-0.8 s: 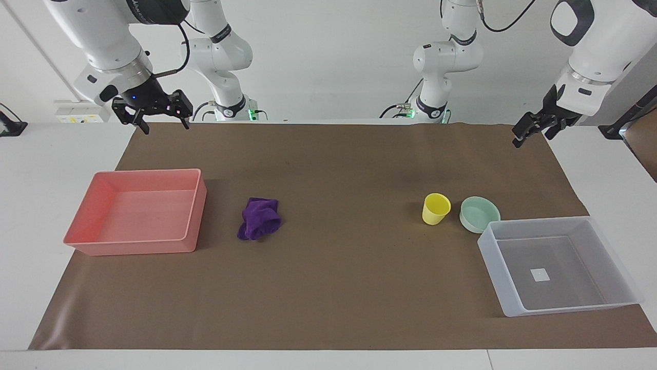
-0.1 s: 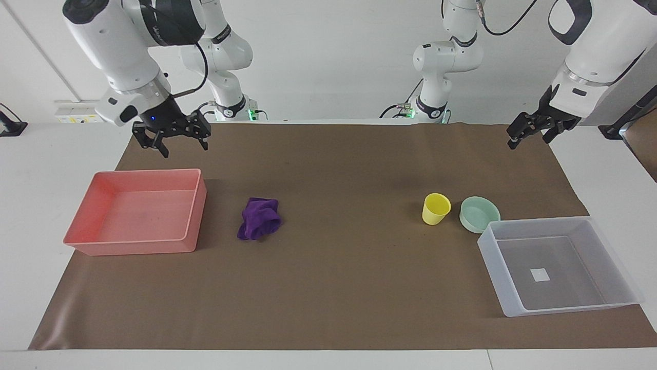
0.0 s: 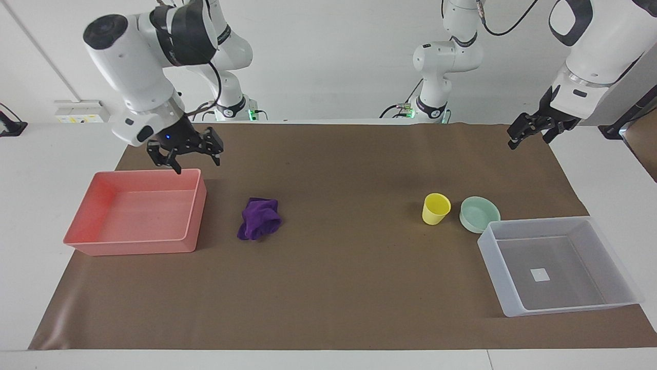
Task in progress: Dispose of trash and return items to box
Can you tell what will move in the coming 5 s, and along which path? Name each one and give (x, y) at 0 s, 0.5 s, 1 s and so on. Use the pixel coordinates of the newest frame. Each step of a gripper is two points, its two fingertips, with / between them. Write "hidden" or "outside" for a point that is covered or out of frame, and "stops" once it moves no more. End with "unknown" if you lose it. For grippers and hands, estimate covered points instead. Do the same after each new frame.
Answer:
purple cloth: (260, 219) (260, 219) (257, 222) (248, 216) (185, 183) (159, 192) (152, 202) (157, 209) stops
mint green bowl: (479, 215) (479, 215) (479, 215) (479, 214) (476, 210) (519, 221) (539, 254) (527, 265) stops
robot's left gripper: (514, 146)/(546, 140) (508, 177)/(533, 167) (476, 199)/(498, 191) (471, 209)/(491, 201) (485, 203)/(487, 203) (527, 194)/(527, 193) (544, 253)/(545, 253) (538, 253)/(553, 244) (464, 193)/(490, 183) (442, 204)/(460, 197) (454, 203)/(454, 202)
robot's right gripper: (182, 173)/(218, 165) (240, 218)/(271, 211) (249, 225)/(267, 221) (243, 215)/(247, 214) (169, 180)/(174, 180) (127, 188)/(131, 188) (145, 206)/(150, 205) (130, 205)/(160, 203) (154, 191)/(188, 190) (158, 170)/(193, 167) (140, 141)/(179, 136)

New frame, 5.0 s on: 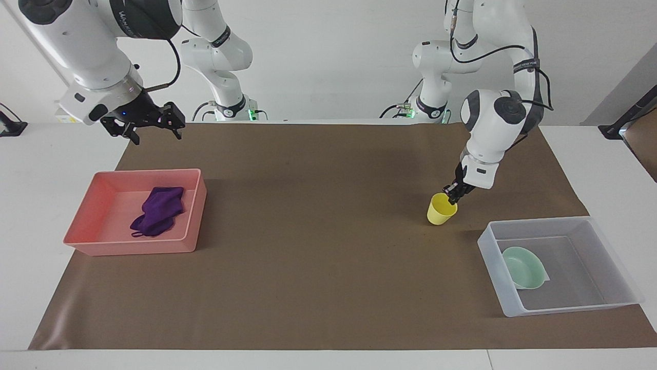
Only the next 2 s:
yellow cup: (441, 209) (505, 227) (535, 249) (529, 262) (529, 262)
robot's left gripper: (453, 203)/(453, 203) (508, 207)/(509, 206) (543, 245)/(543, 245) (528, 241)/(542, 229) (525, 142)/(558, 135)

